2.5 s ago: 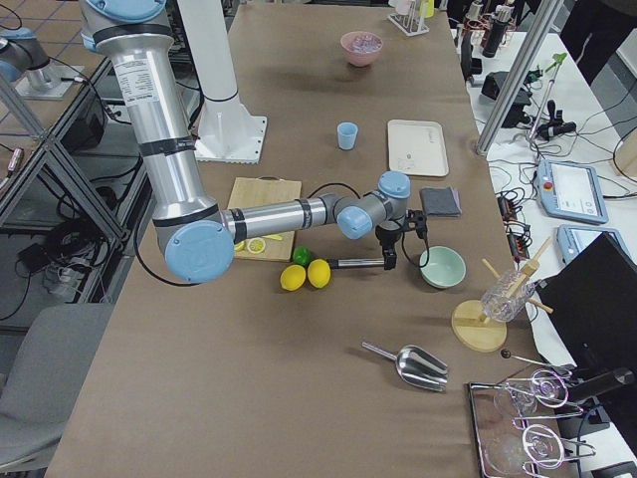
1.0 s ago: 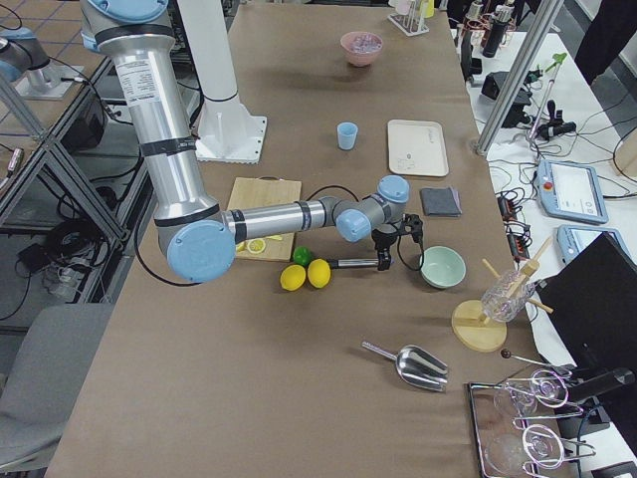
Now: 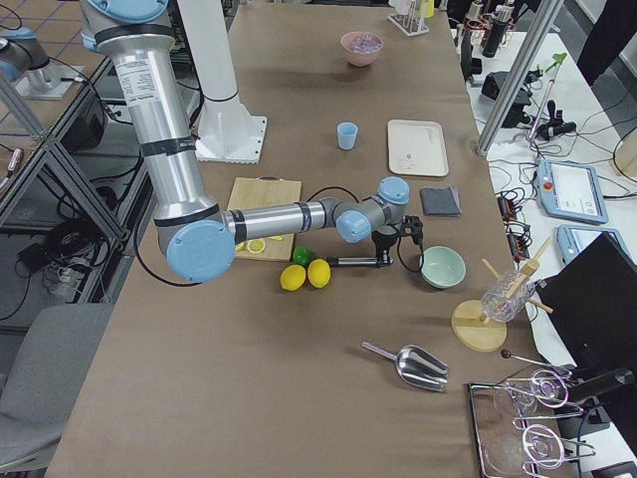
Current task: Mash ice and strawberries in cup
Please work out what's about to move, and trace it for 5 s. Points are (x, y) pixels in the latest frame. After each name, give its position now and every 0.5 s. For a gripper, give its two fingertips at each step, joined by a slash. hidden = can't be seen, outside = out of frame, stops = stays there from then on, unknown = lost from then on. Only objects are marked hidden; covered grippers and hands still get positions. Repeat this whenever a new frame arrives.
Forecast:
steel muddler with black tip: (358, 262) (368, 241) (378, 220) (380, 201) (380, 182) (379, 163) (373, 140) (365, 115) (358, 93) (358, 103) (356, 103)
robot's right gripper: (379, 259)/(380, 266) (391, 242)/(392, 249) (398, 218)/(400, 225) (400, 190)/(403, 196) (399, 180)/(403, 186) (398, 153)/(403, 158) (384, 119)/(389, 123) (369, 90)/(376, 93) (362, 76)/(369, 79) (361, 85)/(368, 88) (358, 93)/(364, 96)

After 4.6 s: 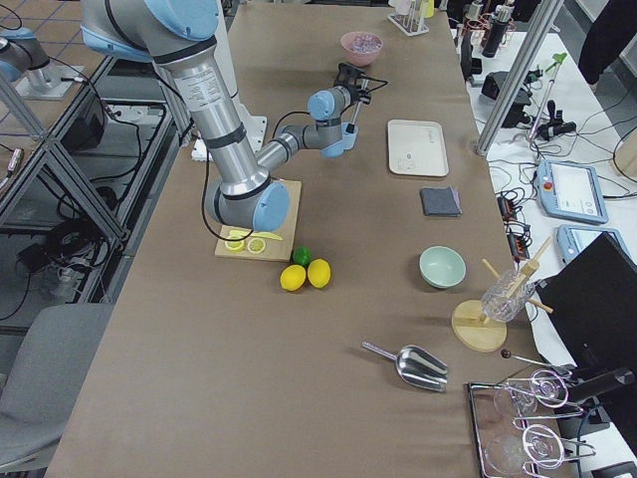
steel muddler with black tip: (357, 106) (356, 102) (353, 98) (351, 98) (351, 111) (354, 108) (355, 104) (347, 121) (339, 137) (341, 168) (346, 201)
robot's right gripper: (361, 88)/(367, 91) (357, 93)/(363, 96) (357, 72)/(363, 75) (357, 81)/(363, 85) (357, 95)/(363, 98) (357, 93)/(363, 96) (364, 75)/(370, 79) (365, 75)/(370, 80) (358, 124)/(359, 131) (358, 170)/(358, 176) (365, 208)/(365, 214)

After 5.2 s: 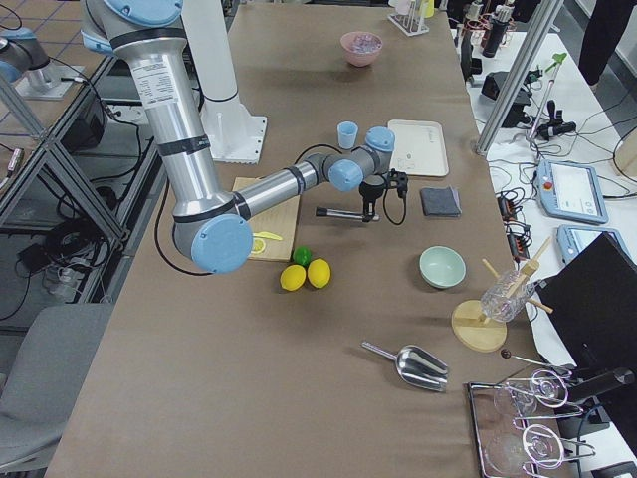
steel muddler with black tip: (347, 214) (347, 229) (348, 230) (349, 230) (350, 230) hidden hidden hidden hidden hidden hidden
robot's right gripper: (366, 215)/(366, 222) (366, 229)/(366, 236) (367, 234)/(367, 241) (368, 233)/(369, 239) (375, 218)/(376, 237) (387, 220)/(390, 243) (395, 233)/(400, 259) (368, 278)/(369, 309) (347, 306)/(342, 339) stops

